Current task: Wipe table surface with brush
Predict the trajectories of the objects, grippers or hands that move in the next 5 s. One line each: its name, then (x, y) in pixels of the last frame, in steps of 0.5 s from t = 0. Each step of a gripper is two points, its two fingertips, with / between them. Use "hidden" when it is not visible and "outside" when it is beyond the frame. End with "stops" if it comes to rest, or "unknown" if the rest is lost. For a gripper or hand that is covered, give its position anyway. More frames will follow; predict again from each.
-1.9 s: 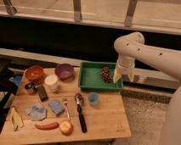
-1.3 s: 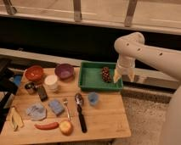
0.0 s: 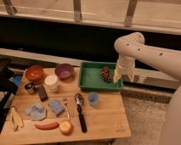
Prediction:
robot's right gripper: (116, 81)/(133, 80) (116, 82)/(133, 81) (100, 85)/(117, 82) (81, 92)/(98, 86) (77, 93)/(94, 88) (68, 100)/(85, 93) (65, 104)/(82, 97) (67, 104)/(82, 98) (68, 106)/(83, 101) (70, 105)/(85, 100) (72, 105)/(87, 100)

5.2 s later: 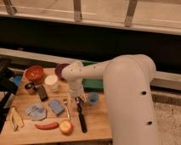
black-handled brush: (81, 112) (81, 112) (81, 112) (82, 112) (82, 112) (82, 111) (83, 111) (77, 106) (74, 111) (82, 111) (79, 106)
robot's right gripper: (72, 105)/(87, 100) (76, 104)/(90, 101) (77, 108)/(92, 104) (80, 109)/(87, 107) (82, 107)/(84, 107) (82, 106)/(83, 105) (84, 106)/(85, 106) (78, 102)/(79, 101) (74, 106)/(75, 105) (83, 106)/(84, 106) (78, 100)/(79, 99)

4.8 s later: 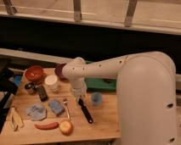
black-handled brush: (83, 106) (72, 105) (80, 106) (86, 108) (84, 108) (83, 108) (88, 110) (86, 108) (81, 107) (87, 109) (88, 107)
robot's right gripper: (83, 101)/(84, 101) (72, 100)/(73, 99) (78, 103)/(80, 103) (86, 103)/(87, 102) (77, 101)/(78, 100) (79, 103)/(80, 103) (90, 107)/(91, 106) (85, 103)/(86, 102) (77, 101)/(78, 101) (90, 105)/(91, 105) (88, 103)/(89, 102)

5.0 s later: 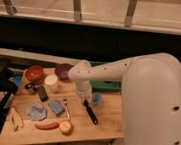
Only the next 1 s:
black-handled brush: (88, 107) (79, 106) (82, 107)
robot's right gripper: (88, 103)/(89, 102) (76, 101)/(77, 100) (81, 102)/(82, 102)

